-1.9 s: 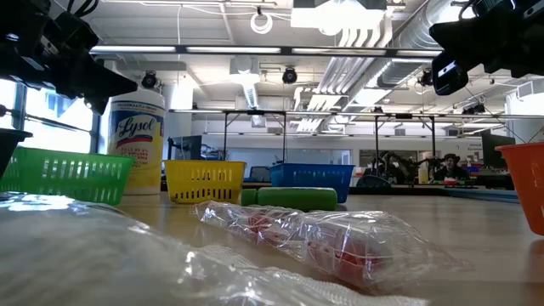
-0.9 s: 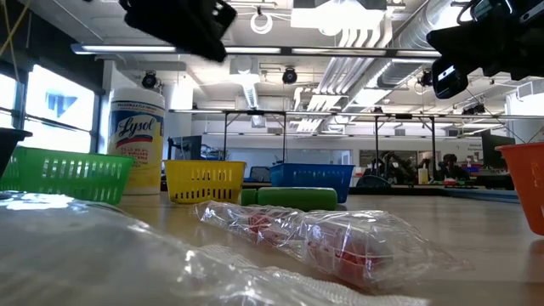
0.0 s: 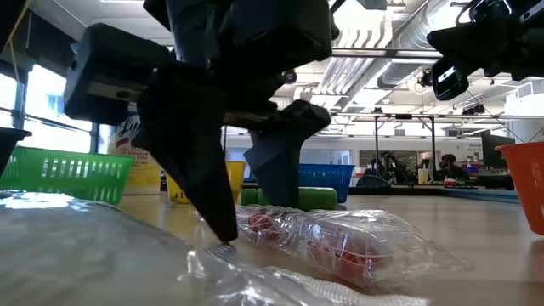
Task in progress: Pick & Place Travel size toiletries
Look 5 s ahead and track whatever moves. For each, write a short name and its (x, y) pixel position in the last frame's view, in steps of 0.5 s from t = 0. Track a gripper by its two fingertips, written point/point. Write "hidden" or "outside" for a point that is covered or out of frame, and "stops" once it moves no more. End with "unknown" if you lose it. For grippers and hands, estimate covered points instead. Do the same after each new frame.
red toothbrush in clear wrapper: (321, 242) (324, 238) (269, 142) (152, 27) (80, 83) (42, 136) (30, 142) (26, 144) stops
robot's left gripper: (285, 230)/(229, 242) (270, 255)/(239, 264) (259, 145)/(251, 145) outside (68, 90)/(66, 89) (24, 133)/(21, 133) (32, 149)/(22, 149) (59, 117)/(29, 114) (109, 25)/(100, 15) (116, 30)/(116, 30) (115, 62)/(115, 62)

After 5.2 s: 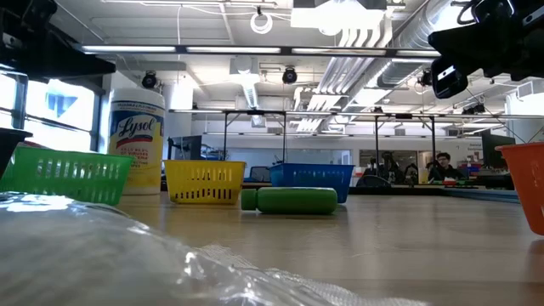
small green bottle: (290, 201) (290, 201) (290, 201) (290, 201) (290, 201) (290, 201) (277, 149) (298, 109) (300, 142) (301, 164) (299, 170)
robot's right gripper: (429, 39)/(429, 39) (399, 67)/(398, 67) (321, 92)/(321, 94) (290, 157)/(284, 160) (302, 194)/(298, 194) (304, 213)/(301, 210) (288, 162)/(287, 166) (295, 111)/(304, 116) (304, 160)/(315, 163) (297, 170)/(312, 173) (300, 140)/(317, 147)

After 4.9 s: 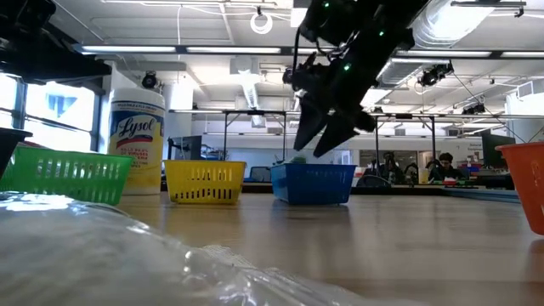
robot's left gripper: (110, 69)/(110, 69) (110, 70)/(110, 70) (110, 70)/(110, 70) (112, 66)/(112, 66) (113, 62)/(113, 62) outside outside (131, 170)/(71, 57) (112, 262)/(76, 212) (122, 276)/(91, 266) (130, 162)/(124, 155)
robot's right gripper: (295, 149)/(313, 156) (318, 46)/(323, 53) outside outside (457, 5)/(456, 6) (448, 18)/(448, 18) stops

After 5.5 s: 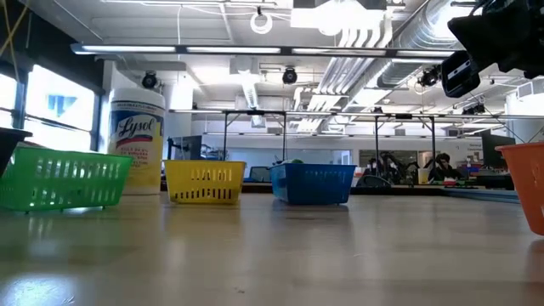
clear packet with white contents: hidden hidden (46, 7) (42, 17) (19, 36) hidden hidden hidden hidden hidden hidden
robot's left gripper: outside outside outside (68, 0)/outside (18, 47)/(16, 45) outside outside outside outside outside outside

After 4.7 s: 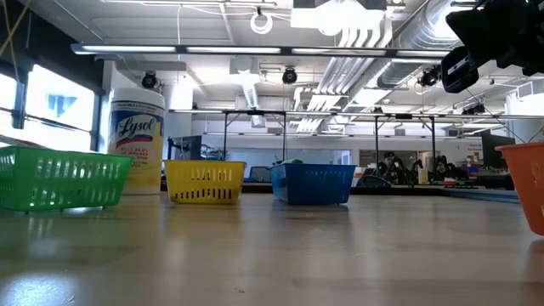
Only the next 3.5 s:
robot's left gripper: outside outside outside (156, 32)/(156, 32) (143, 72)/(143, 72) (133, 72)/(133, 72) (135, 77)/(135, 77) (141, 97)/(141, 97)
robot's right gripper: (447, 20)/(447, 21) (447, 22)/(447, 22) (421, 58)/(421, 58) (418, 60)/(418, 60) (422, 64)/(422, 64) (423, 65)/(423, 65) (423, 68)/(423, 69) (423, 73)/(423, 73)

